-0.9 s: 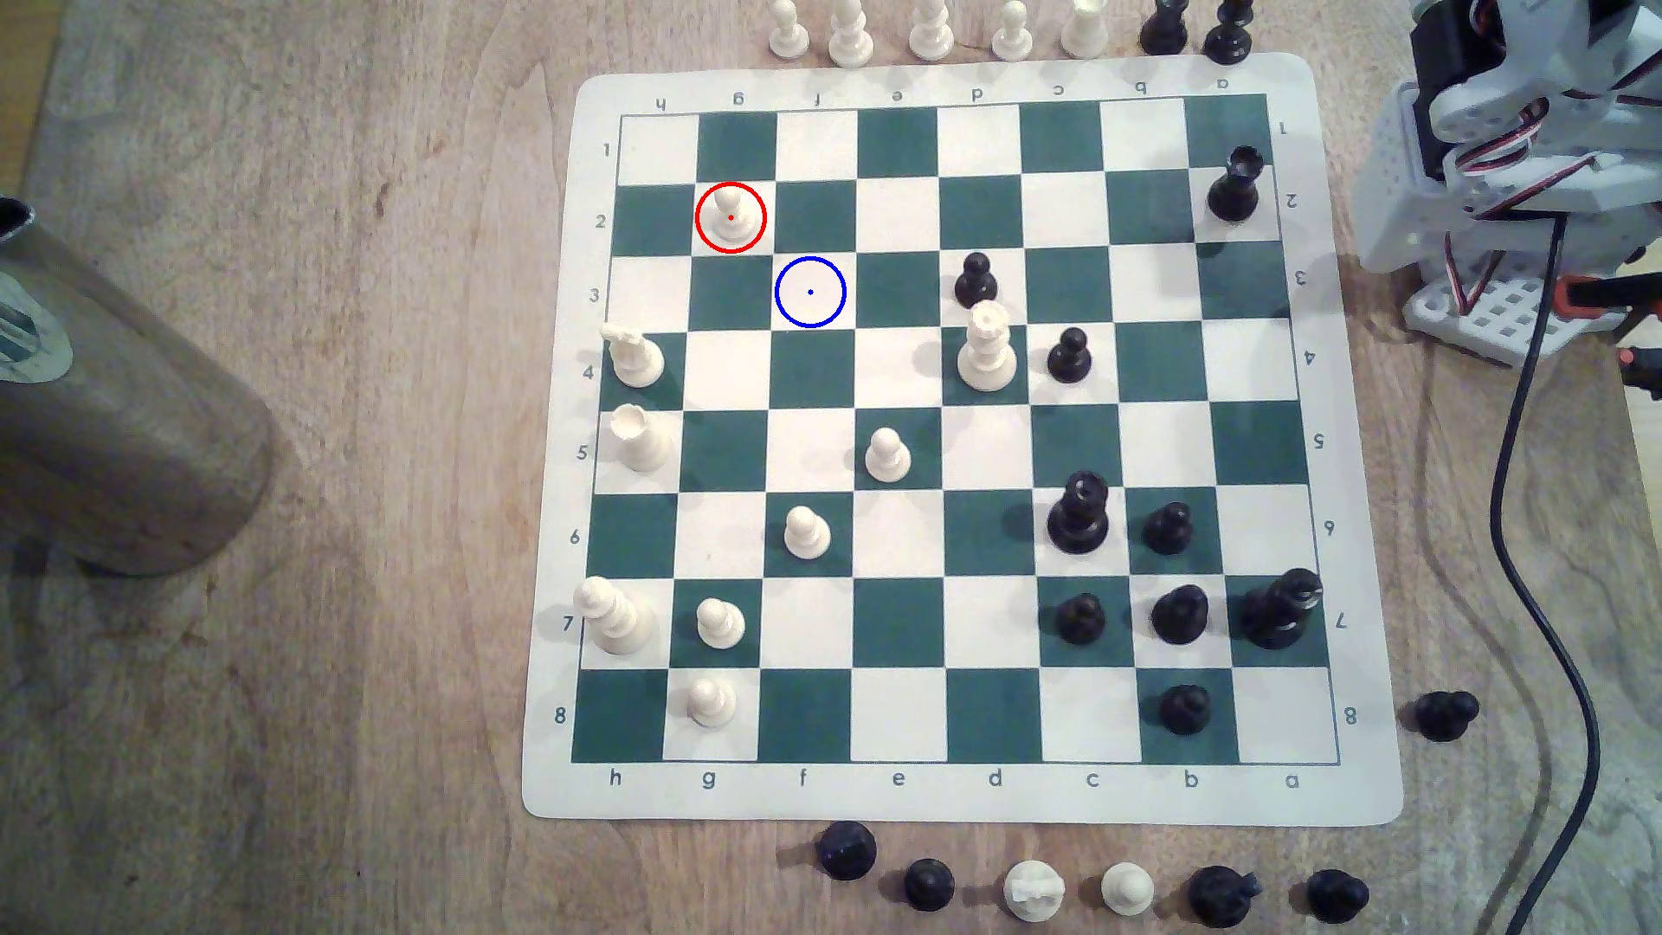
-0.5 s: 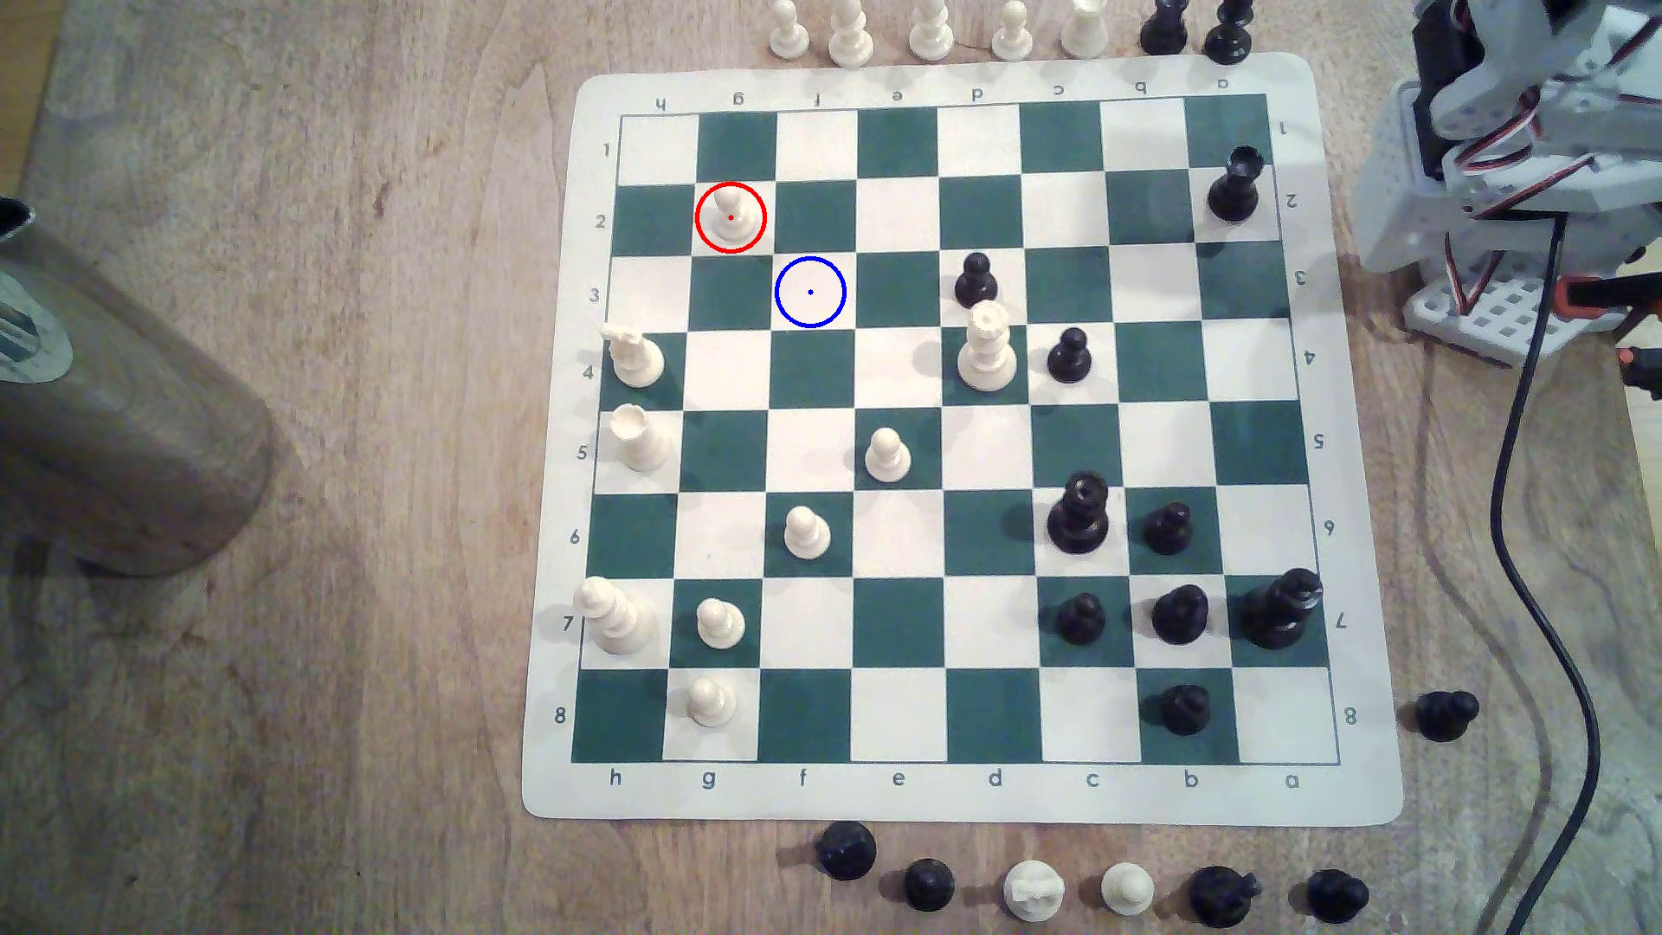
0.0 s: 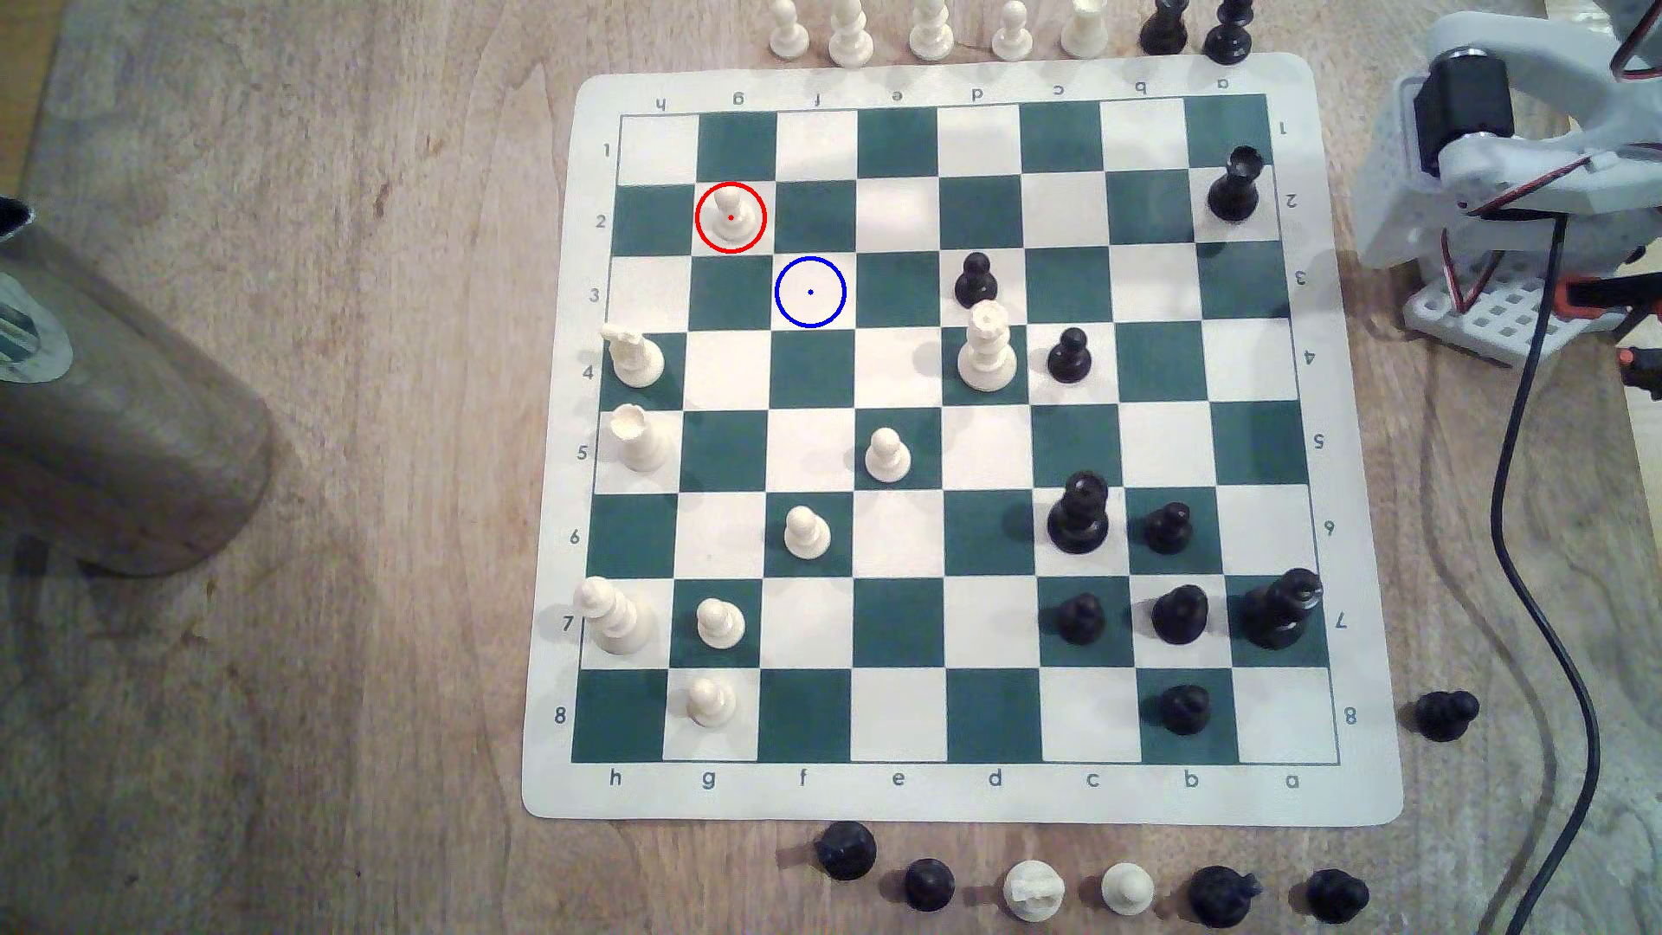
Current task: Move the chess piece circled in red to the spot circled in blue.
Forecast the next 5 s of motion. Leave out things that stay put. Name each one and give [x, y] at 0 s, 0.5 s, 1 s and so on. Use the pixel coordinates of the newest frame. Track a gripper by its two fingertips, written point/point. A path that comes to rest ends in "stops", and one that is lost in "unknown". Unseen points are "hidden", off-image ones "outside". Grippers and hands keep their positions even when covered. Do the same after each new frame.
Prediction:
white pawn: [732, 216] [732, 216] [732, 216] [732, 216] [732, 216] [732, 216] [732, 216] [731, 212] [730, 208] [730, 208] [724, 158]
gripper: [1127, 47]/[1127, 46] [967, 285]/[960, 246] [782, 335]/[780, 296] [726, 352]/[730, 303] [708, 376]/[712, 331] [712, 390]/[716, 348] [705, 386]/[709, 346] [711, 394]/[714, 357] [693, 399]/[695, 377] [694, 401]/[695, 386] [706, 352]/[707, 337]

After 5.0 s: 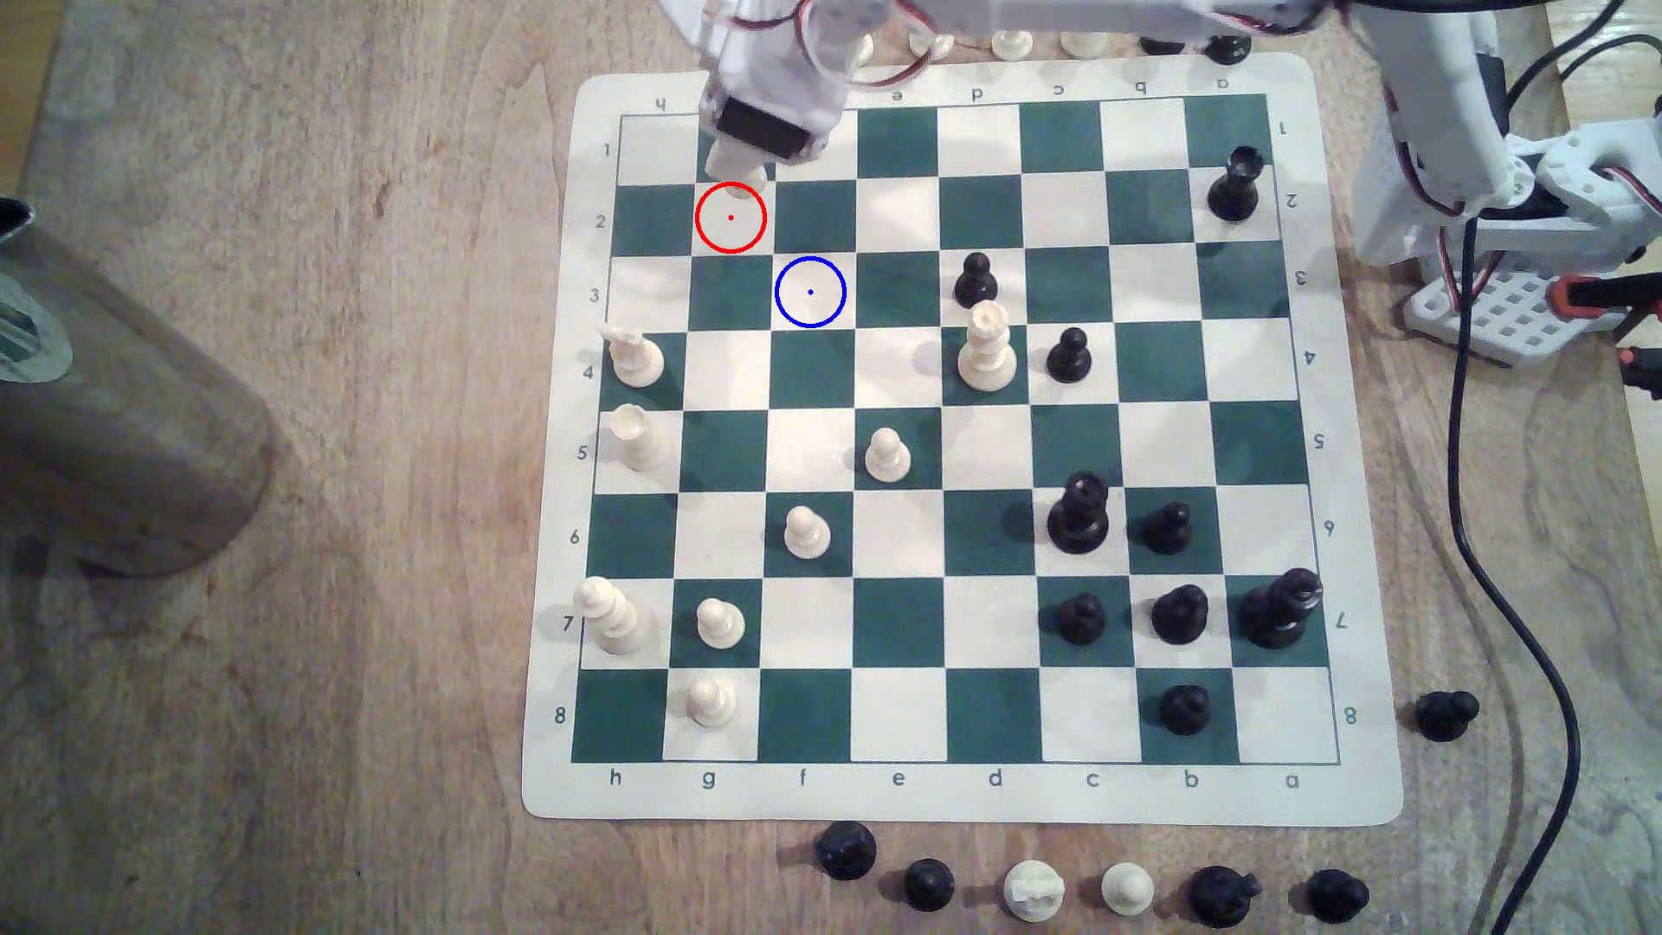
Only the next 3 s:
white pawn: [724, 158] [788, 223] [822, 276] [808, 273] [810, 286] stops
gripper: [706, 352]/[707, 337] [774, 380]/[775, 364] [796, 469]/[794, 453] [770, 463]/[769, 448] [775, 464]/[774, 449] [767, 455]/[766, 404] [841, 461]/[838, 407]

